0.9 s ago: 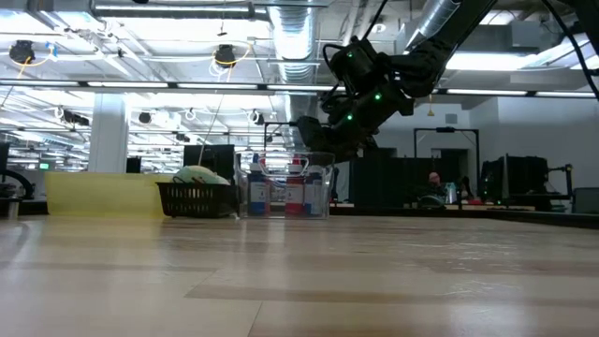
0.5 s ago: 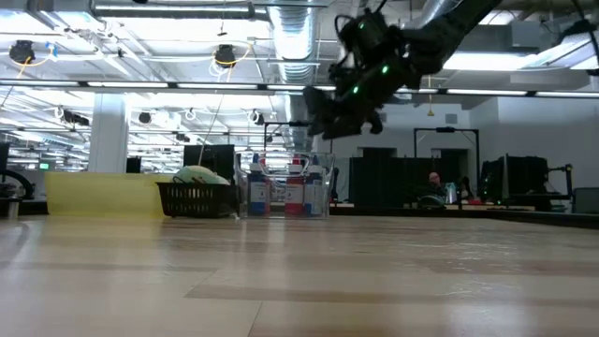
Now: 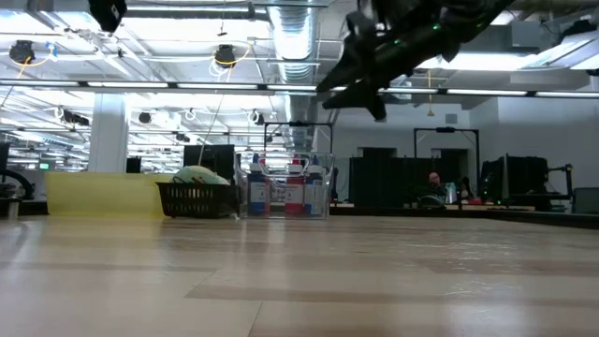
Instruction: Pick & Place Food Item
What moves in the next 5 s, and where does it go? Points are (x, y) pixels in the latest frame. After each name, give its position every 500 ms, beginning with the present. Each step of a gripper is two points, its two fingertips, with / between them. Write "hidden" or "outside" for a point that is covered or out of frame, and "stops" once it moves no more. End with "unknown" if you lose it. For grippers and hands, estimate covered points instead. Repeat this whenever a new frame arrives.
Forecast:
robot's left gripper: outside (192, 32)/(185, 15) (167, 60)/(157, 46) (156, 79)/(145, 68) (164, 103)/(157, 95) (167, 129)/(161, 123) (166, 135)/(160, 129) stops
robot's right gripper: (317, 91)/(322, 105) (314, 64)/(320, 82) (313, 49)/(322, 69) (315, 45)/(324, 65) (317, 61)/(326, 77) (322, 52)/(322, 69) (409, 55)/(398, 74) (467, 75)/(454, 90) (485, 70)/(470, 84) stops

